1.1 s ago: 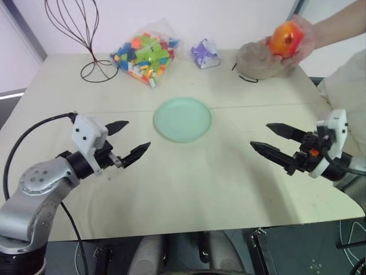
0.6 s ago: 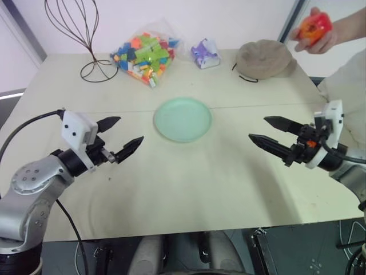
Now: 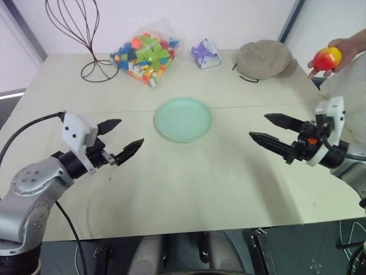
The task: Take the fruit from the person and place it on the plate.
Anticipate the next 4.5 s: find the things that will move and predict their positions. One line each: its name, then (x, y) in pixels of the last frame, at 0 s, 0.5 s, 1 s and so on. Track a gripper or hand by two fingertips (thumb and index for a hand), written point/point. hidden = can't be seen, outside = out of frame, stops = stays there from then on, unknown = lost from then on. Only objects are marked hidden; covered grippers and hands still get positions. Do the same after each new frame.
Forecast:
red-yellow pomegranate: (327, 59) (276, 56) (238, 59) (219, 63) (214, 62) (212, 59) (211, 57) (213, 56) (190, 107) (183, 119)
left gripper: (144, 139)/(122, 120) (146, 140)/(124, 121) (151, 136)/(129, 117) (158, 131)/(135, 113) (159, 129)/(135, 111) (158, 128)/(135, 111) (158, 128)/(134, 109) (161, 129)/(138, 111) (146, 126)/(121, 111) (142, 128)/(118, 113)
right gripper: (249, 132)/(264, 115) (249, 132)/(264, 115) (234, 111)/(252, 100) (214, 86)/(237, 82) (207, 69)/(231, 67) (200, 63)/(224, 59) (194, 61)/(219, 55) (197, 60)/(221, 54) (177, 111)/(195, 101) (170, 123)/(186, 114)
person's hand: (330, 45)/(309, 65) (288, 54)/(264, 52) (250, 52)/(223, 54) (229, 53)/(203, 57) (222, 52)/(198, 55) (222, 49)/(195, 50) (224, 45)/(192, 45) (233, 36)/(221, 29) (299, 84)/(295, 75) (299, 85)/(295, 76)

